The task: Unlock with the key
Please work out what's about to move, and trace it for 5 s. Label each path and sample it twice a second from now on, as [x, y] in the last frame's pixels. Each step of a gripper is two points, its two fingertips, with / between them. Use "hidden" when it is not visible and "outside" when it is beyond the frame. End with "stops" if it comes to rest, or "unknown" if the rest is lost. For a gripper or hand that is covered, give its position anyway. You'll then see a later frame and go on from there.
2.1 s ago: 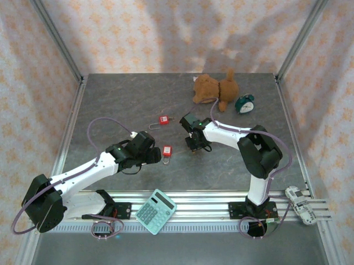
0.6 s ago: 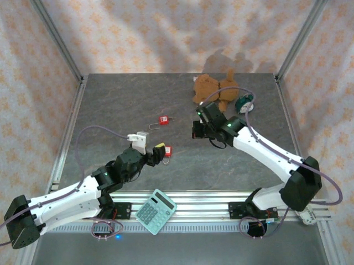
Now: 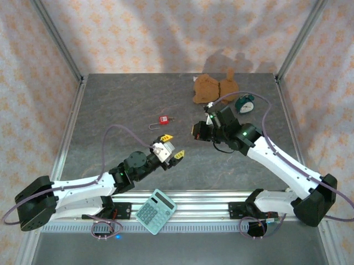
small metal keys on a ring: [191, 134] [189, 135] [187, 136] [186, 136] [185, 136] [184, 135] [183, 135] [184, 136] stops
robot's left gripper: [173, 138]/[183, 150] [181, 139]/[188, 147] [184, 138]/[188, 143] [183, 136]/[187, 140] [184, 136]/[185, 138] [180, 132]/[188, 141] [182, 134]/[189, 141] [184, 135]/[187, 138] [185, 139]/[185, 139] [183, 143]/[183, 143] [181, 144]/[181, 144]
robot's right gripper: [194, 130]/[194, 130] [191, 132]/[191, 132] [190, 134]/[190, 134] [188, 133]/[188, 133] [188, 134]/[188, 134] [187, 132]/[187, 132] [185, 133]/[185, 133] [186, 134]/[186, 134] [189, 133]/[189, 133] stops

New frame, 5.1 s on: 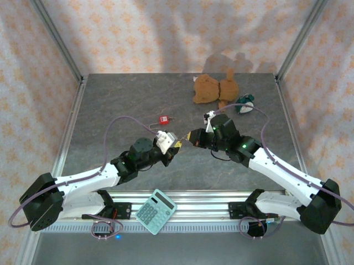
small metal keys on a ring: [184, 138] [183, 138] [184, 138] [182, 139] [188, 143] [188, 143] [188, 141] [189, 140] [194, 140] [197, 143] [198, 144]
robot's left gripper: [180, 143]/[181, 143] [180, 143]/[180, 143] [180, 144]/[180, 144] [180, 143]/[180, 143] [186, 145]/[187, 145] [188, 144]/[188, 144] [189, 143]/[189, 143] [185, 138]/[190, 144] [156, 131]/[170, 135] [153, 143]/[166, 146] [149, 131]/[157, 132]
robot's right gripper: [190, 136]/[190, 136] [190, 136]/[190, 136] [190, 136]/[190, 136] [196, 135]/[203, 136] [189, 137]/[194, 136] [189, 137]/[194, 136] [188, 137]/[189, 136] [191, 133]/[192, 133] [196, 133]/[197, 133] [200, 137]/[201, 137] [201, 137]/[202, 137]

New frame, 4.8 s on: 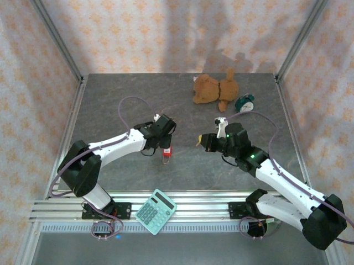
red padlock: [167, 153] [167, 153] [167, 153] [167, 153] [167, 153] [167, 153] [166, 154] [165, 154] [171, 144] [175, 137] hidden
robot's left gripper: [155, 138]/[166, 140] [128, 126]/[133, 124] [135, 129]/[144, 125] [154, 139]/[164, 139] [160, 149]/[172, 150] [161, 151]/[171, 153] [160, 154]/[169, 156] [161, 154]/[168, 156] [165, 141]/[171, 143] [173, 140]/[179, 144] [178, 140]/[184, 146]
robot's right gripper: [201, 137]/[202, 137] [202, 138]/[203, 138] [203, 138]/[204, 138] [204, 138]/[205, 138] [204, 138]/[205, 138] [204, 138]/[205, 138] [204, 138]/[205, 138] [204, 138]/[205, 138] [204, 138]/[205, 138] [205, 128]/[206, 128] [198, 130]/[199, 130]

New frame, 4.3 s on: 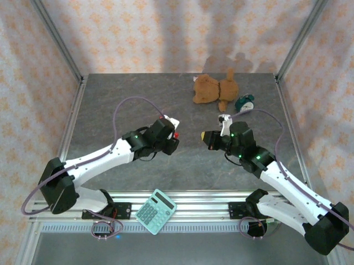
robot's left gripper: [169, 138]/[175, 142] [177, 140]/[183, 146] [180, 140]/[185, 146] [181, 141]/[186, 146] [181, 141]/[186, 146] [180, 142]/[185, 147] stops
robot's right gripper: [203, 134]/[204, 134] [204, 126]/[205, 126] [196, 131]/[196, 131] [192, 130]/[192, 130] [192, 130]/[192, 130] [191, 130]/[192, 130] [192, 131]/[192, 131] [193, 130]/[194, 130] [193, 132]/[193, 132] stops

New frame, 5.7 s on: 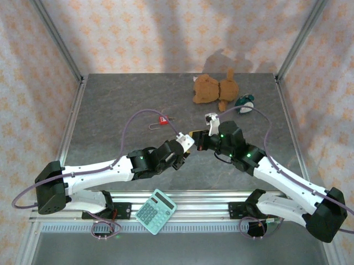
robot's right gripper: [191, 134]/[191, 134] [188, 134]/[188, 134] [186, 133]/[187, 133] [184, 133]/[184, 133] [184, 134]/[185, 134] [186, 135]/[188, 135] [192, 137]/[197, 137] [197, 133]/[203, 133] [198, 132]/[204, 133] [201, 131]/[208, 132] [190, 138]/[198, 138]

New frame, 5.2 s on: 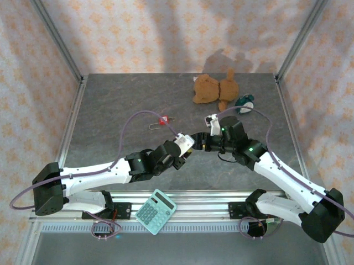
robot's left gripper: [183, 143]/[188, 148] [186, 143]/[191, 148] [187, 146]/[192, 151] [187, 146]/[192, 152] [187, 146]/[192, 152] [187, 146]/[192, 152] [186, 144]/[190, 150] [183, 141]/[187, 146] [181, 135]/[183, 140] [180, 136]/[181, 140] [179, 137]/[180, 141]
robot's right gripper: [188, 140]/[196, 140] [188, 142]/[194, 141] [190, 143]/[195, 143] [191, 143]/[193, 143] [191, 143]/[193, 143] [191, 143]/[193, 143] [192, 140]/[198, 140] [205, 136]/[214, 136] [211, 130]/[221, 131] [202, 125]/[211, 126] [197, 133]/[206, 134]

